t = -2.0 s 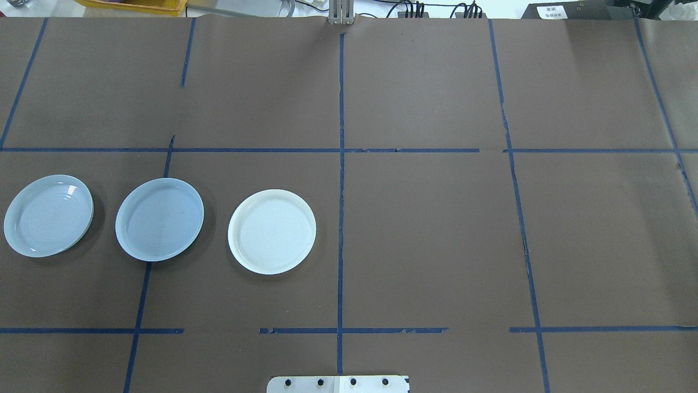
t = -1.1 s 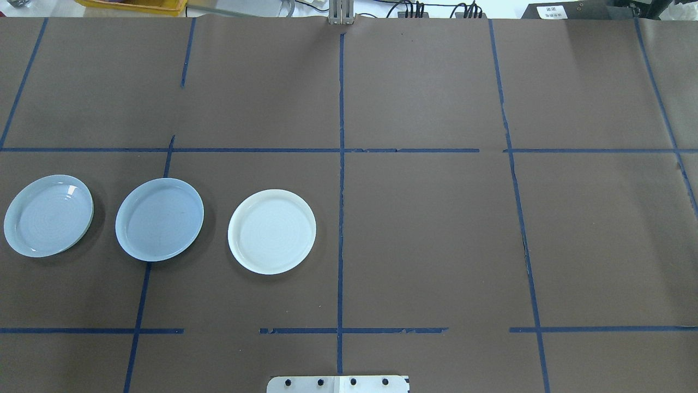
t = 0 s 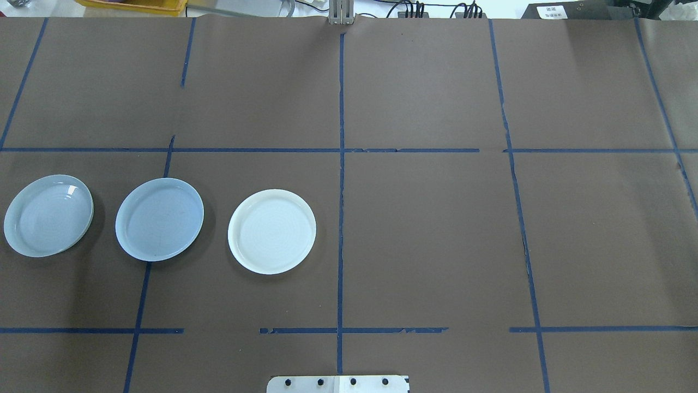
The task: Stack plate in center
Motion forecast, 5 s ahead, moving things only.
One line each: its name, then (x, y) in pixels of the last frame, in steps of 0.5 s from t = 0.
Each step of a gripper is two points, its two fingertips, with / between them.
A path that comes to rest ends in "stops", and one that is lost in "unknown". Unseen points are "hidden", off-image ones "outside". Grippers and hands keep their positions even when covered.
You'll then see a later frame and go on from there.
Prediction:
light blue plate: (48, 216) (48, 216) (49, 216) (54, 218) (66, 209) (83, 189) (149, 208) (159, 218) stops
black gripper: outside (15, 200)/(0, 213) (22, 213)/(4, 223) (20, 217)/(15, 219) (28, 208)/(23, 210) (43, 193)/(38, 195) (109, 210)/(104, 214) (148, 198)/(118, 209) (214, 197)/(175, 215) (245, 225)/(207, 244) (242, 237)/(220, 248)

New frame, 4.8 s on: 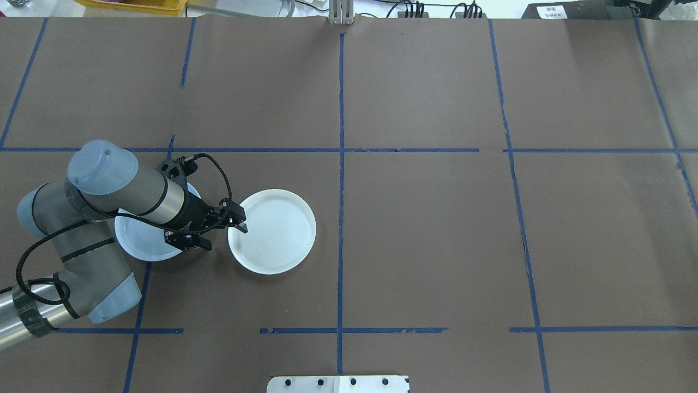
white plate: (272, 231) (274, 231) (269, 228) (243, 221) (179, 210) (154, 214) (158, 218) stops
black gripper: (246, 229)/(211, 247) (237, 245)/(231, 249) (228, 242)/(224, 245) (199, 232)/(194, 236) (135, 216)/(130, 220) (107, 213)/(101, 218) (101, 203)/(80, 210) (74, 183)/(41, 192) (46, 172)/(12, 180) outside outside

